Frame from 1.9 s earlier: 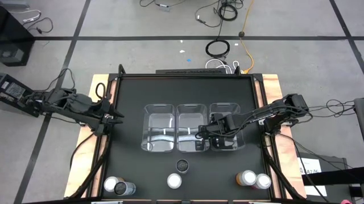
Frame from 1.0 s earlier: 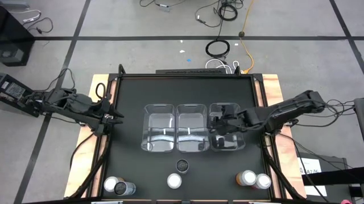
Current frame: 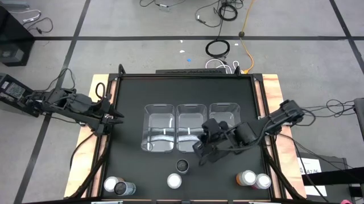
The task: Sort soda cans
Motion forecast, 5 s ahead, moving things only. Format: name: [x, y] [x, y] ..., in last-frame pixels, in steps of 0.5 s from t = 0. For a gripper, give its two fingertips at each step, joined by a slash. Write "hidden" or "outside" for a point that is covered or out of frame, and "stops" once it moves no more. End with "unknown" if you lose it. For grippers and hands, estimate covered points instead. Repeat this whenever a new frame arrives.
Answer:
orange and white can: [246, 178] [246, 178] [246, 178] [246, 178] [246, 178] [246, 178] [246, 178] [246, 178] [246, 178] [244, 177] [238, 171]
robot's right gripper: [198, 137]/[198, 137] [221, 153]/[221, 153] [248, 171]/[248, 171] [258, 171]/[258, 171] [257, 171]/[259, 169] [254, 175]/[262, 166] [248, 181]/[256, 169] [247, 186]/[254, 173] [246, 185]/[252, 173] [247, 184]/[252, 174] [242, 178]/[247, 168]

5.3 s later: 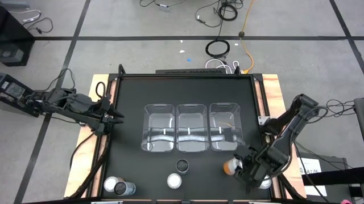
orange and white can: [234, 166] [231, 151] [229, 136] [228, 124] [229, 117] stops
robot's right gripper: [237, 170]/[243, 161] [232, 152]/[238, 143] [233, 134]/[240, 126] [227, 122]/[235, 116] [226, 119]/[235, 115] [226, 115]/[236, 111] stops

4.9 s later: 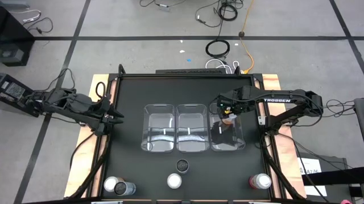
robot's right gripper: [225, 115]/[238, 111] [226, 114]/[239, 111] [229, 111]/[241, 111] [224, 113]/[234, 112] [222, 117]/[231, 115] [208, 129]/[216, 125] [190, 148]/[197, 137] [187, 160]/[192, 147] [184, 158]/[189, 146] [186, 159]/[191, 142] [187, 169]/[187, 151]

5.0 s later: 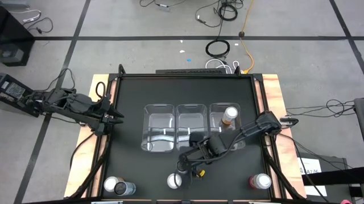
silver can with dark top: [183, 167] [183, 167] [183, 167] [183, 162] [184, 148] [185, 135] [187, 124] [190, 118] [194, 114] [197, 112] [197, 113]
robot's right gripper: [188, 168]/[189, 150] [183, 176]/[182, 158] [182, 172]/[182, 159] [183, 170]/[182, 159] [183, 162]/[184, 151] [193, 128]/[200, 121] [192, 123]/[198, 116] [193, 118]/[199, 112] [195, 114]/[202, 110] stops

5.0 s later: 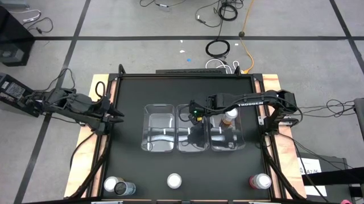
robot's right gripper: [195, 114]/[203, 108] [195, 114]/[202, 108] [194, 116]/[202, 109] [195, 115]/[204, 107] [200, 129]/[210, 119] [196, 152]/[204, 140] [195, 156]/[202, 143] [197, 154]/[205, 143] [206, 150]/[219, 143] [208, 152]/[221, 147] [208, 152]/[221, 146]

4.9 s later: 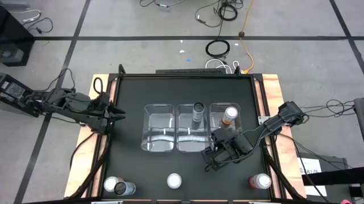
robot's left gripper: [126, 114]/[126, 118] [130, 115]/[130, 120] [133, 113]/[134, 122] [135, 113]/[136, 122] [135, 111]/[137, 124] [136, 111]/[137, 124] [145, 125]/[146, 139] [161, 145]/[163, 161] [169, 166]/[171, 182] [170, 167]/[174, 183] [169, 169]/[175, 184]
robot's right gripper: [208, 153]/[221, 147] [207, 151]/[220, 144] [207, 151]/[219, 145] [206, 151]/[219, 145] [204, 150]/[217, 144] [204, 150]/[217, 144] [206, 152]/[217, 144] [209, 158]/[218, 147] [209, 159]/[218, 147] [211, 162]/[219, 149] [211, 162]/[219, 149]

